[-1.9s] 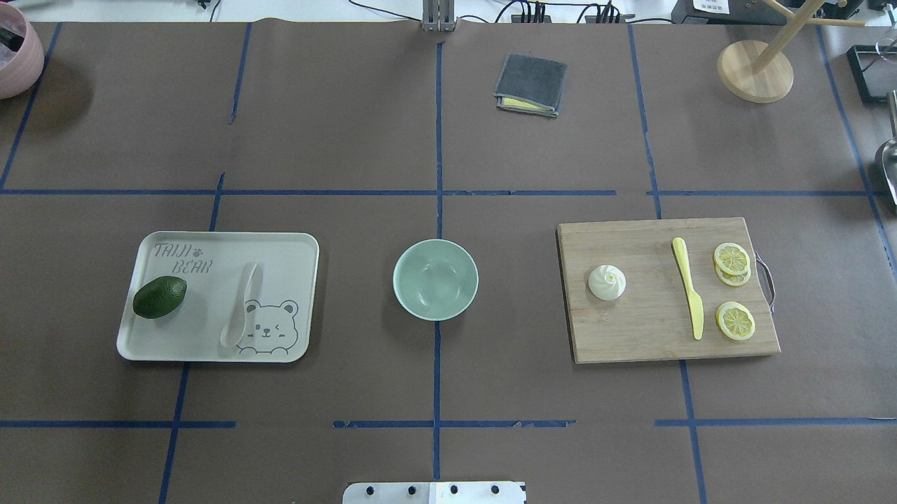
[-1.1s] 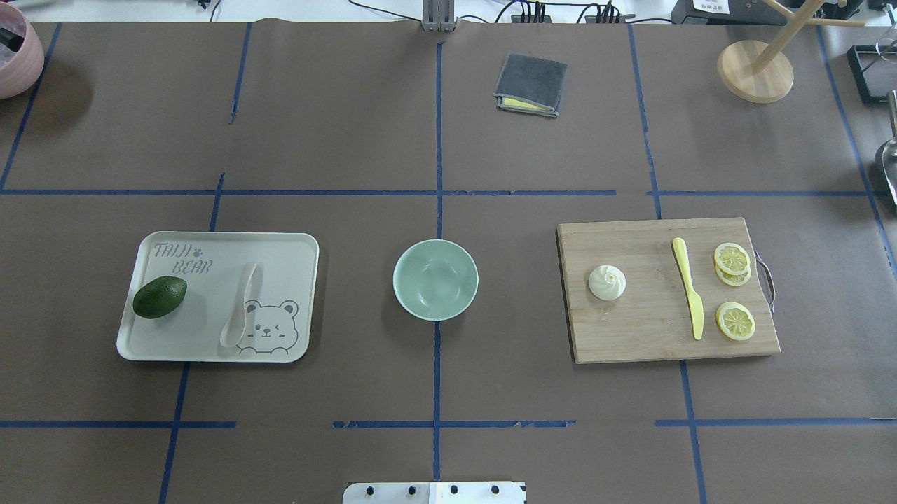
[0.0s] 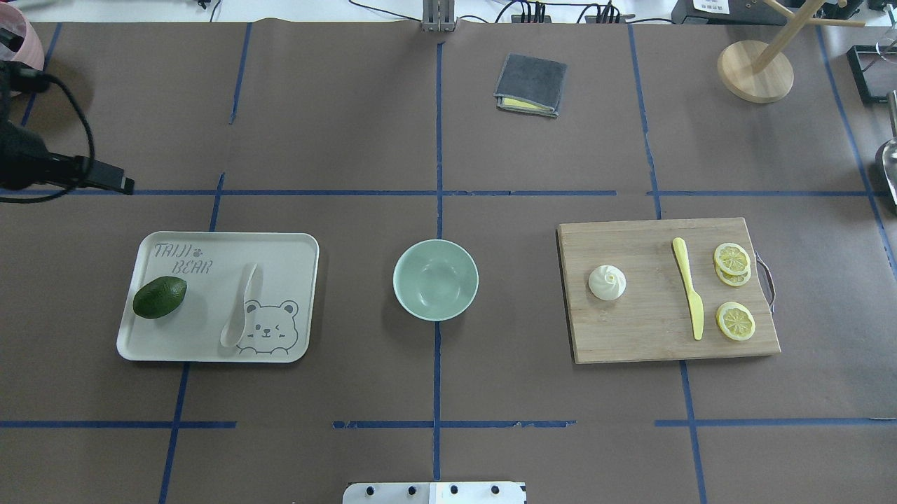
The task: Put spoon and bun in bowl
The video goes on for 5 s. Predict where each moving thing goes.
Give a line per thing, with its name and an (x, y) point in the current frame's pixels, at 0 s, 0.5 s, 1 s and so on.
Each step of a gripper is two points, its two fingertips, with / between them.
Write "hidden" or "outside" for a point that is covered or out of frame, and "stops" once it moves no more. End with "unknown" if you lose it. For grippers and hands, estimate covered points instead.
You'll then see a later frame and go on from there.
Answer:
white ceramic spoon: (240, 307) (240, 307) (240, 307) (240, 307) (240, 307) (240, 307) (242, 308) (245, 306) (276, 285) (340, 252) (364, 242)
robot's left gripper: (74, 180)/(127, 186) (177, 230)/(229, 231) (213, 270)/(261, 269) (223, 276)/(263, 275) (234, 276)/(258, 276) (234, 279)/(256, 278) (238, 285)/(259, 285) (239, 286)/(249, 286) (266, 266)/(276, 266) (336, 225)/(345, 222) (358, 217)/(367, 213)
robot's right gripper: outside (872, 163)/outside (857, 167)/outside (849, 167)/(896, 172) (832, 168)/(881, 172) (826, 170)/(875, 174) (825, 171)/(873, 175) (813, 172)/(861, 177) (730, 172)/(779, 179) (635, 197)/(685, 202) (589, 239)/(640, 242)

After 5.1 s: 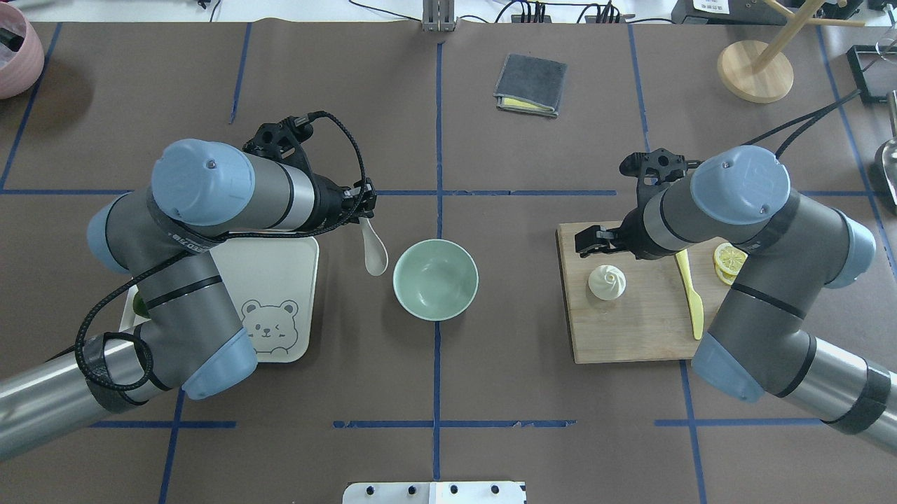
white ceramic spoon: (371, 239) (373, 238) (376, 238) (398, 247) (424, 260) (433, 268) stops
white steamed bun: (607, 283) (607, 283) (607, 290) (607, 285) (608, 271) (594, 251) (537, 230) (466, 242) (455, 268) (455, 293) (454, 293)
robot's left gripper: (361, 216)/(369, 212) (364, 215)/(373, 211) (365, 215)/(373, 211) (386, 225)/(395, 220) (413, 233)/(422, 228) (401, 244)/(439, 222) (345, 218)/(398, 201) (225, 150)/(283, 150) (99, 90)/(162, 104) outside/(24, 81) outside
robot's right gripper: (584, 250)/(635, 252) (585, 275)/(630, 274) (604, 287)/(615, 286) (606, 282)/(613, 282) (607, 268)/(613, 268) (595, 250)/(601, 250) (537, 224)/(543, 224) (464, 233)/(470, 233) (433, 261)/(439, 261) (410, 264)/(458, 262) (418, 256)/(475, 254)

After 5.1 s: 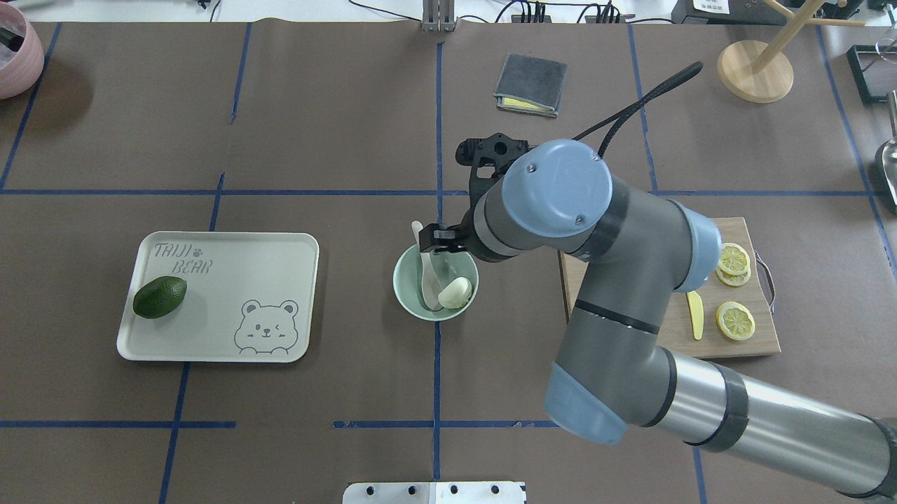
robot's right gripper: (437, 248)/(495, 246) (550, 204)/(608, 199) (677, 168)/(733, 156) (836, 149)/(891, 134) outside outside outside outside outside stops

